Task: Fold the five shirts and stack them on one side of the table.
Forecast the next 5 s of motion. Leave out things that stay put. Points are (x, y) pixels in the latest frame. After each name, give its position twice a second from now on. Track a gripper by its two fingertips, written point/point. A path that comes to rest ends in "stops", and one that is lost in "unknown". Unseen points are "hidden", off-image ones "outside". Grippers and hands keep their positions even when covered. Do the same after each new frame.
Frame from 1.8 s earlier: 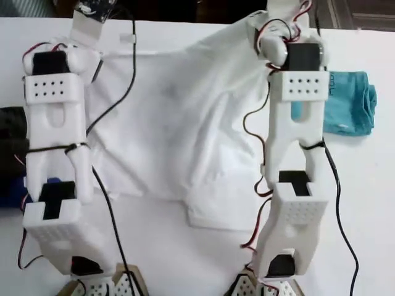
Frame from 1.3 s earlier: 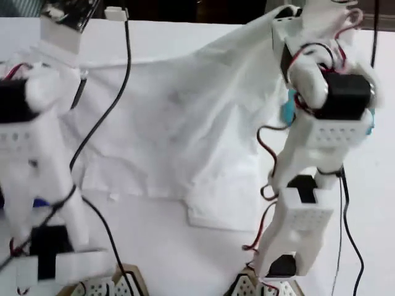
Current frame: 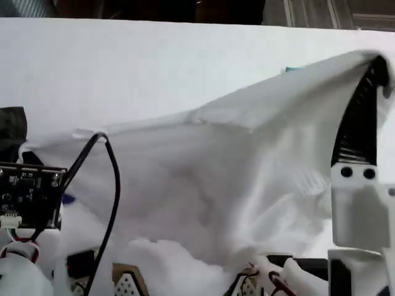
white printed T-shirt: (225, 173) (225, 165) (196, 131) (186, 125) (185, 125) (184, 122) (184, 119) (179, 118) (178, 125) (180, 131) (183, 133)
left gripper: (28, 152)/(23, 153) (28, 150)/(23, 151) (45, 108)/(40, 108) (75, 84)/(71, 83) (93, 75)/(89, 73) (98, 71)/(94, 70) (99, 69)/(96, 68) (93, 58)/(89, 58) (96, 67)/(92, 66) (101, 79)/(98, 78) (101, 91)/(97, 90)
right gripper: (378, 57)/(385, 60) (375, 74)/(382, 78) (323, 17)/(330, 18) (282, 14)/(287, 14) (260, 19)/(264, 18) (250, 14)/(254, 13) (245, 9)/(249, 8) (240, 22)/(245, 21) (237, 50)/(241, 49) (237, 62)/(241, 60) (241, 59)/(248, 56)

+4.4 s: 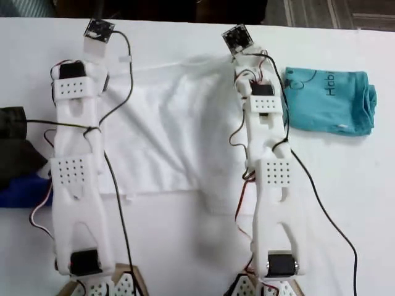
white printed T-shirt: (179, 131) (183, 131) (186, 143) (186, 148) stops
left gripper: (101, 78)/(98, 76) (102, 86)/(98, 84) (96, 114)/(93, 112) (99, 140)/(96, 137) (103, 163)/(100, 160) (107, 175)/(104, 172) stops
right gripper: (236, 64)/(240, 62) (239, 56)/(245, 54) (249, 70)/(259, 67) (267, 81)/(281, 78) (264, 110)/(281, 106) (239, 148)/(256, 141) (232, 155)/(247, 148) (229, 157)/(244, 150) (226, 159)/(241, 152) (226, 159)/(236, 155) (227, 157)/(232, 155)

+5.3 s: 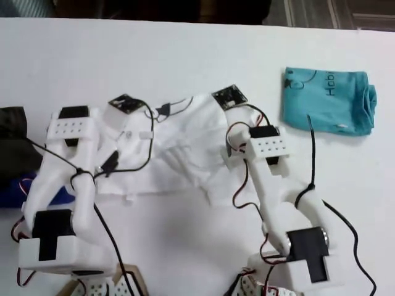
right gripper: (227, 150)/(232, 149) (226, 156)/(234, 152) (230, 155)/(237, 152) (235, 152)/(239, 150) (241, 148)/(246, 146) (247, 144)/(252, 142) (248, 145)/(255, 142) (244, 150)/(255, 146) (236, 148)/(249, 143) (237, 150)/(250, 145) (238, 147)/(245, 145)

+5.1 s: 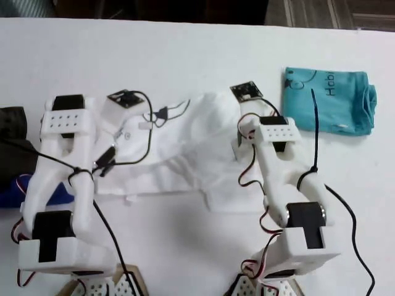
white printed T-shirt: (186, 152) (186, 152) (186, 152) (186, 152) (187, 152) (187, 152) (186, 152) (188, 153) (190, 156) (188, 161) (187, 162)
left gripper: (102, 176)/(99, 173) (102, 176)/(99, 173) (102, 176)/(99, 173) (101, 174)/(98, 170) (101, 181)/(98, 177) (101, 181)/(98, 177) (102, 178)/(99, 174) (100, 184)/(97, 181) (98, 195)/(95, 192) (102, 203)/(98, 199) (98, 190)/(88, 183)
right gripper: (238, 146)/(243, 144) (238, 146)/(243, 144) (234, 147)/(240, 144) (243, 146)/(248, 144) (253, 158)/(259, 156) (248, 159)/(254, 157) (240, 157)/(245, 155) (247, 155)/(252, 153) (262, 159)/(267, 158) (270, 181)/(275, 179) (273, 175)/(283, 173)

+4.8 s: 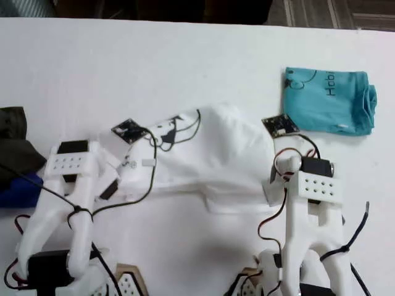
white printed T-shirt: (188, 162) (186, 162) (186, 161) (183, 155) stops
left gripper: (103, 203)/(99, 199) (90, 170)/(72, 159) (113, 152)/(96, 141) (106, 133)/(100, 128) (102, 137)/(95, 131) (101, 147)/(89, 137) (96, 156)/(82, 145) (98, 155)/(82, 151) (103, 147)/(87, 146) (103, 145)/(88, 145) (104, 143)/(88, 143)
right gripper: (270, 184)/(276, 182) (278, 162)/(294, 158) (242, 119)/(259, 114) (238, 115)/(245, 113) (245, 109)/(254, 106) (254, 99)/(268, 95) (270, 102)/(285, 98) (269, 104)/(284, 100) (268, 106)/(283, 102) (266, 113)/(280, 109) (265, 120)/(278, 116)

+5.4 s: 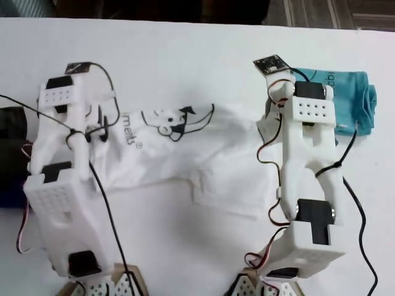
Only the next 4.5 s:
left gripper: (104, 142)/(89, 142) (100, 142)/(87, 142) (95, 142)/(90, 142) (96, 141)/(91, 141) (96, 139)/(92, 139) (98, 139)/(92, 137) (103, 141)/(92, 137) (108, 143)/(92, 137) (112, 158)/(94, 152) (108, 172)/(91, 167)
right gripper: (264, 125)/(276, 121) (264, 125)/(276, 121) (264, 125)/(276, 121) (264, 125)/(276, 121) (264, 125)/(276, 121) (264, 128)/(277, 124) (266, 134)/(280, 130) (268, 139)/(282, 136) (269, 144)/(284, 141) (269, 145)/(283, 142)

